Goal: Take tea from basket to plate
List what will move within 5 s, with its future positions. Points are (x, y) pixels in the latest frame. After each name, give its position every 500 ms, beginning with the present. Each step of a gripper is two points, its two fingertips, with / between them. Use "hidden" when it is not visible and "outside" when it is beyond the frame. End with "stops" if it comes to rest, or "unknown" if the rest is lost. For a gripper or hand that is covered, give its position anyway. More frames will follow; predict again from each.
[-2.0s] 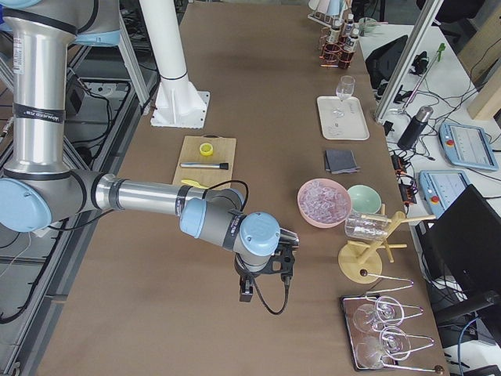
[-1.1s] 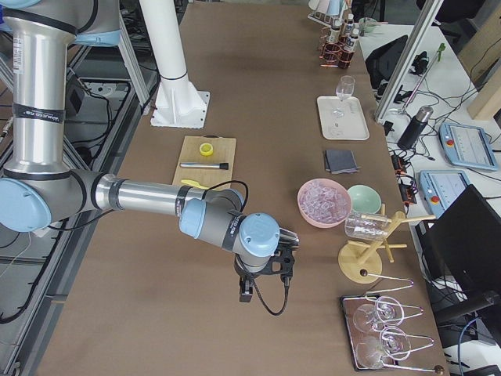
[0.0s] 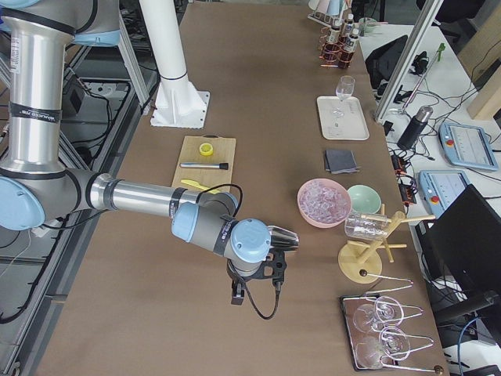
tea bottle with white cap: (348, 49) (348, 49) (348, 49) (348, 49) (348, 49) (348, 49) (348, 49) (347, 45) (342, 40) (332, 34) (316, 42)
copper wire basket: (337, 48) (337, 48) (337, 48) (337, 48) (337, 48) (337, 48) (337, 48) (334, 44) (329, 40) (318, 32) (303, 40)
tea bottle with white cap: (332, 42) (332, 42) (332, 42) (332, 42) (332, 42) (332, 42) (332, 42) (329, 38) (324, 33) (313, 25) (297, 32)
tea bottle with white cap: (345, 35) (345, 35) (345, 35) (345, 35) (345, 35) (345, 35) (345, 35) (343, 32) (338, 28) (328, 21) (312, 27)
robot's left gripper: outside outside outside outside outside (352, 4)/(335, 6) (351, 5)/(337, 7) (347, 6)/(343, 6) outside outside outside
robot's right gripper: (239, 264)/(236, 295) (240, 264)/(237, 294) (239, 265)/(236, 296) (239, 266)/(237, 297) (239, 267)/(237, 298) (239, 267)/(236, 298) (239, 267)/(236, 298) (238, 268)/(236, 299) (238, 268)/(235, 299) (235, 272)/(231, 303) (233, 276)/(228, 308)

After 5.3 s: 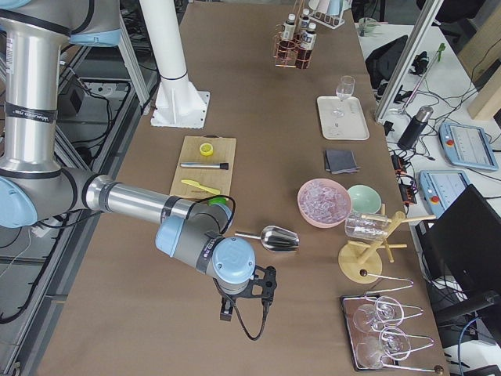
tea bottle with white cap: (306, 47) (293, 74) (284, 89) (278, 99) (272, 106) stops
copper wire basket: (293, 45) (279, 71) (270, 86) (264, 96) (260, 102) stops
tea bottle with white cap: (287, 38) (272, 65) (263, 81) (257, 90) (252, 97) (250, 100) stops
tea bottle with white cap: (302, 32) (288, 59) (280, 74) (276, 83) (270, 88) (265, 90) hidden hidden hidden hidden hidden
robot's left gripper: outside (288, 21)/(283, 21) (274, 40)/(269, 40) (267, 51)/(261, 51) (262, 59)/(257, 58) (263, 62)/(258, 61) (264, 63)/(259, 62) stops
robot's right gripper: (234, 277)/(228, 309) (236, 273)/(231, 305) (246, 256)/(247, 286) (256, 225)/(255, 251) (274, 172)/(267, 195) (283, 118)/(274, 136) (280, 93)/(270, 107) (276, 90)/(268, 103) (275, 87)/(267, 100) (272, 91)/(267, 99) (273, 92)/(270, 97)

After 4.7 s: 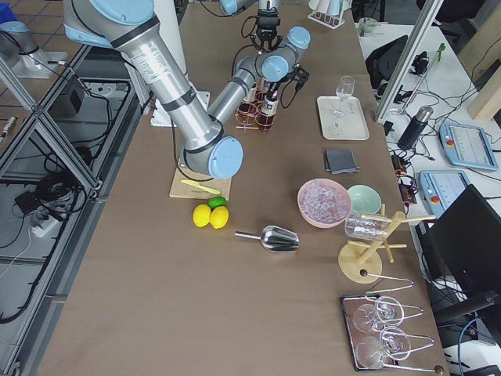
tea bottle with white cap: (268, 108) (270, 107) (271, 107) (284, 96) (300, 83) (319, 91) (335, 101) (347, 114) stops
copper wire basket: (256, 104) (256, 104) (257, 103) (257, 103) (258, 103) (258, 101) (261, 96) (268, 85) (275, 64) (284, 42) (294, 36)
tea bottle with white cap: (248, 99) (249, 99) (249, 99) hidden hidden hidden hidden (261, 78) (270, 57) (280, 37) (288, 29)
tea bottle with white cap: hidden hidden hidden hidden (265, 89) hidden hidden (281, 74) (287, 53) (295, 34) (302, 27)
robot's left gripper: (267, 63)/(262, 62) (267, 62)/(262, 62) (267, 63)/(262, 63) (267, 63)/(262, 62) (267, 63)/(262, 62) (268, 61)/(263, 61) (267, 56)/(262, 56) (277, 42)/(272, 42) (286, 20)/(281, 20) outside outside
robot's right gripper: (272, 92)/(268, 98) (273, 92)/(270, 97) (274, 91)/(270, 97) (283, 80)/(279, 85) (297, 62)/(294, 68) (326, 68)/(324, 74) (343, 84)/(342, 90) (348, 94)/(348, 99) (346, 94)/(347, 102) (345, 80)/(347, 94) (330, 92)/(334, 107)

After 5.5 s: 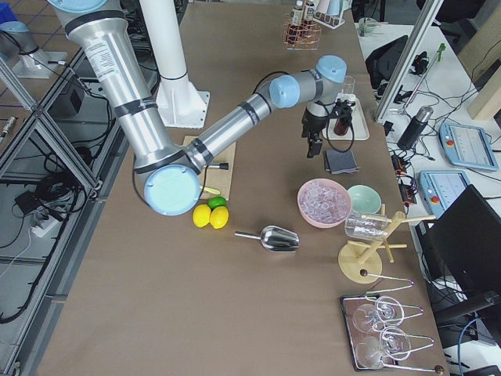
copper wire basket: (302, 31) (319, 33) (326, 38) (334, 44) (336, 47) (336, 49) (335, 51) (334, 51) stops
tea bottle with white cap: (295, 23) (311, 24) (320, 31) (329, 37) (331, 40) (330, 42) (330, 44) (329, 45) (328, 45) stops
tea bottle with white cap: (308, 20) (324, 21) (334, 27) (343, 33) (345, 35) (345, 37) (344, 38) (344, 39) (344, 40) stops
robot's left gripper: outside outside outside outside (348, 1)/(344, 3) (347, 4)/(342, 5) (346, 6)/(342, 7) (346, 7)/(342, 8) (348, 6)/(341, 8) (353, 3)/(336, 8) outside/(336, 6)
robot's right gripper: (302, 141)/(308, 160) (269, 207)/(271, 232) (256, 231)/(255, 258) (256, 237)/(254, 264) stops

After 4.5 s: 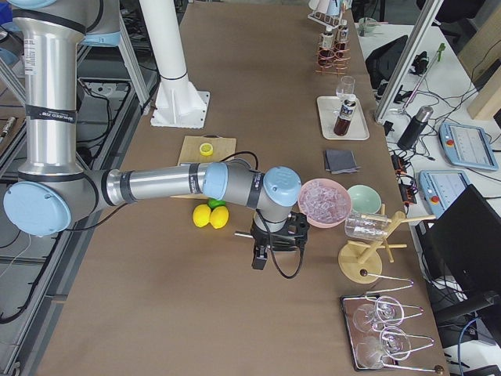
robot's left gripper: (353, 3)/(336, 8) outside/(336, 6) outside/(339, 1) outside outside outside outside outside stops

